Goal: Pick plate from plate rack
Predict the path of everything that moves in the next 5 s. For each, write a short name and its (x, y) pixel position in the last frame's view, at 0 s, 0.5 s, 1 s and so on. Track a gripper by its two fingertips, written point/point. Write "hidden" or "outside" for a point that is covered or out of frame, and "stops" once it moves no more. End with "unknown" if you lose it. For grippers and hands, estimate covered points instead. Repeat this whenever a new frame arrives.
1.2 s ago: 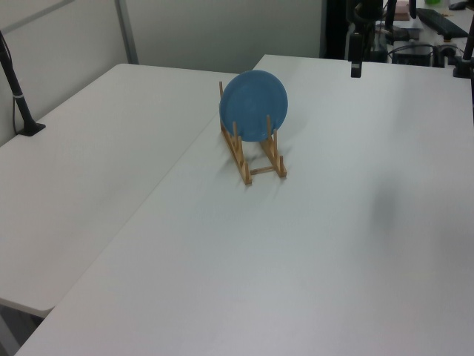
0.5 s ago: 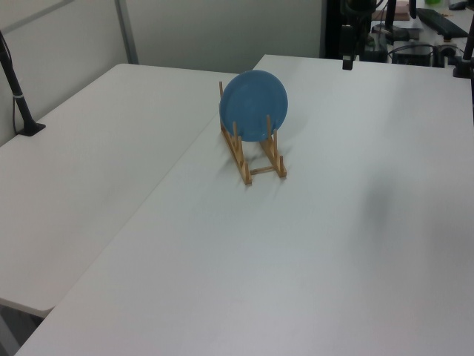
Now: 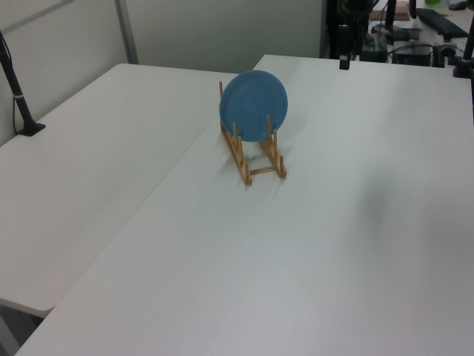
blue plate: (253, 106) (253, 106) (253, 106) (253, 106) (254, 106) (254, 104) (252, 86) (252, 67) (258, 79) (303, 118) (348, 156)
gripper: (357, 55)/(345, 69) (330, 56)/(318, 70) (301, 56)/(289, 74) (279, 62)/(273, 72) (273, 69)/(268, 78) (270, 73)/(268, 77) (270, 64)/(269, 66) (274, 39)/(273, 40) (282, 57)/(281, 58) (312, 93)/(312, 94) (338, 130)/(339, 131)

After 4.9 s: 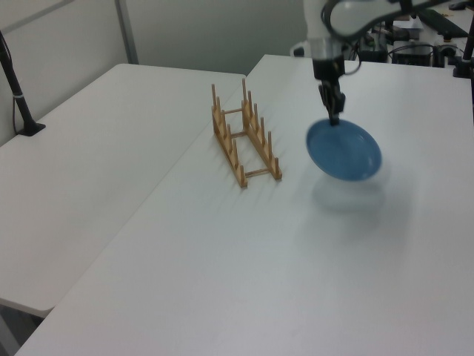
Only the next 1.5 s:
blue plate: (344, 150) (361, 176) (366, 184) (366, 185)
gripper: (331, 119)/(332, 119) (345, 154)/(346, 154) (346, 155)/(354, 159) (332, 105)/(337, 117)

